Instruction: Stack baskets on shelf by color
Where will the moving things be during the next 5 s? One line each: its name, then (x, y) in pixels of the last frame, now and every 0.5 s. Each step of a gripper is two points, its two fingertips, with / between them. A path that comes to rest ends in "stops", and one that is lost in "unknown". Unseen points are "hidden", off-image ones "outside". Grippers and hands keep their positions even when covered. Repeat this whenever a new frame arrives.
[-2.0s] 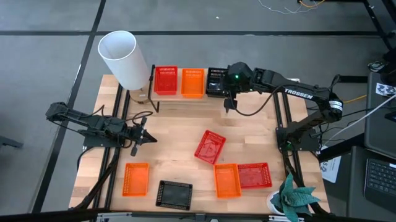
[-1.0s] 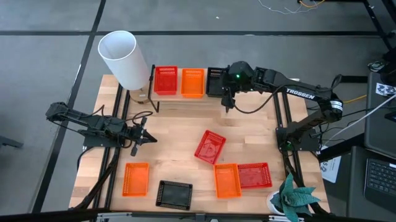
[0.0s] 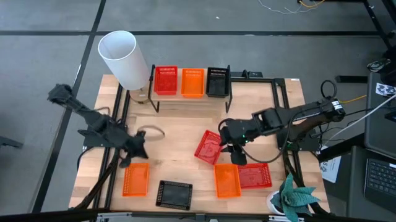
orange plastic basket: (136, 179) (136, 179) (153, 154) (170, 141) (171, 141) (177, 142) (187, 141) (187, 141) (187, 141) (185, 143) (190, 131)
robot's left gripper: (149, 159)/(149, 159) (143, 175)/(143, 175) (166, 144)/(166, 144) (184, 129)/(184, 129) (155, 141)/(155, 141) (169, 145)/(169, 145) (170, 145)/(170, 145) (152, 147)/(152, 147) (149, 144)/(149, 144) stops
robot's right gripper: (221, 152)/(220, 146) (220, 151)/(219, 145) (218, 149)/(218, 143) (216, 149)/(216, 143) (217, 152)/(217, 146) (216, 152)/(216, 146) (209, 159)/(209, 153) (189, 158)/(189, 153) (188, 159)/(188, 154) (188, 155)/(189, 155) (189, 152)/(189, 152)

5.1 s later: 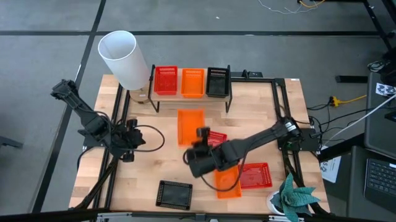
orange plastic basket: (191, 127) (195, 83) (195, 77) (193, 79) (193, 80) stops
orange plastic basket: (228, 181) (228, 181) (228, 181) (228, 181) (228, 181) (228, 181) (228, 181) (228, 181) (227, 178) (215, 164) (201, 147)
robot's left gripper: (146, 143)/(146, 143) (148, 149)/(148, 149) (152, 155)/(152, 155) stops
robot's right gripper: (193, 142)/(193, 142) (195, 96)/(195, 96) (193, 91)/(193, 91) (193, 93)/(193, 93) (191, 93)/(191, 91) (193, 95)/(194, 90) (214, 142)/(214, 138) (224, 191)/(223, 186) (229, 197)/(229, 192) (231, 194)/(231, 193) (218, 204)/(218, 204)

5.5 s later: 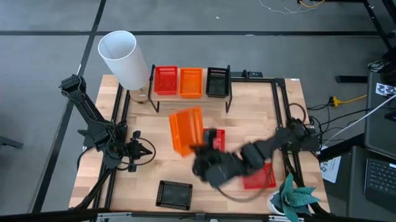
orange plastic basket: (187, 131) (188, 85) (194, 74) (194, 76) (192, 80) stops
red plastic basket: (213, 143) (213, 143) (213, 143) (213, 143) (213, 143) (213, 143) (213, 143) (213, 143) (213, 143) (200, 136) (183, 126)
red plastic basket: (258, 176) (258, 176) (258, 176) (258, 176) (258, 176) (258, 176) (258, 176) (258, 176) (254, 176) (224, 167) (186, 154)
robot's right gripper: (190, 146)/(190, 146) (188, 94)/(188, 94) (194, 92)/(194, 92) (195, 91)/(195, 91) (195, 90)/(196, 86) (191, 93)/(192, 89) (212, 137)/(212, 133) (242, 168)/(242, 164) (249, 182)/(249, 177) (209, 159)/(209, 155) (184, 155)/(184, 151)

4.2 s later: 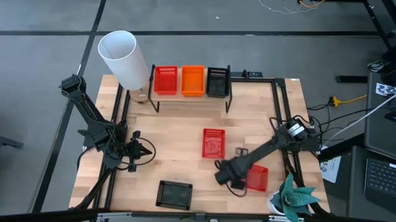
red plastic basket: (213, 143) (192, 131) (183, 126) (183, 126) (183, 125) (183, 125) (183, 125) (183, 125) (186, 123) stops
red plastic basket: (252, 176) (205, 160) (186, 154) (186, 154) (165, 146) (165, 146) (165, 146) (164, 147) (165, 144) (170, 132) (170, 110)
robot's left gripper: (153, 154)/(153, 154) (153, 154)/(153, 154) (153, 155)/(153, 155) (154, 152)/(154, 152) (157, 150)/(157, 150) (169, 156)/(169, 156) (178, 152)/(178, 152) (178, 148)/(180, 151) (176, 151)/(178, 154) (178, 167)/(178, 167) (172, 118)/(172, 118)
robot's right gripper: (240, 170)/(241, 166) (185, 152)/(185, 148) (200, 156)/(201, 152) (200, 165)/(201, 161) (178, 173)/(177, 168) (208, 175)/(208, 171) (250, 174)/(251, 170) (261, 176)/(262, 171) (260, 177)/(261, 172) (257, 181)/(258, 176) (253, 182)/(253, 178)

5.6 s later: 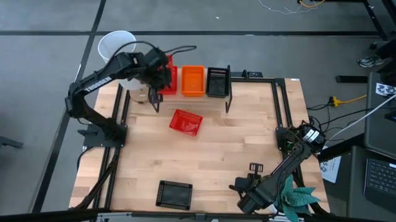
red plastic basket: (186, 122) (186, 122) (186, 122) (186, 122) (186, 122) (186, 122) (186, 127) (183, 134) stops
red plastic basket: (161, 71) (165, 79) stops
robot's left gripper: (166, 87)/(166, 87) (168, 88)/(168, 88) (167, 85)/(167, 87) (168, 86)/(168, 90) (175, 113)/(175, 116) (190, 121)/(190, 124) (195, 131)/(195, 134) (182, 143)/(182, 147) (182, 149)/(181, 152) stops
robot's right gripper: (250, 185)/(251, 180) (250, 186)/(250, 181) (249, 186)/(250, 181) (249, 186)/(250, 182) (246, 185)/(247, 181) (243, 188)/(244, 184) (243, 190)/(243, 185) (242, 189)/(242, 185) (240, 190)/(241, 185) stops

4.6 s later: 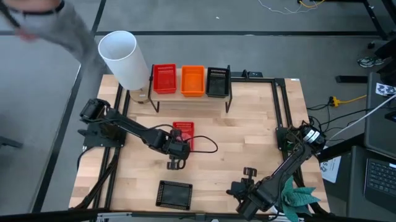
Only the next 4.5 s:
red plastic basket: (183, 136) (184, 137) (176, 125) (165, 82) (162, 70) (163, 73) (164, 75) stops
robot's left gripper: (183, 149)/(183, 153) (184, 150)/(184, 152) (179, 143)/(179, 143) (167, 99)/(167, 99) (162, 84)/(162, 84) (164, 86)/(164, 86) (163, 84)/(163, 86) (164, 85)/(164, 88) (162, 90)/(162, 93) (148, 106)/(148, 109)

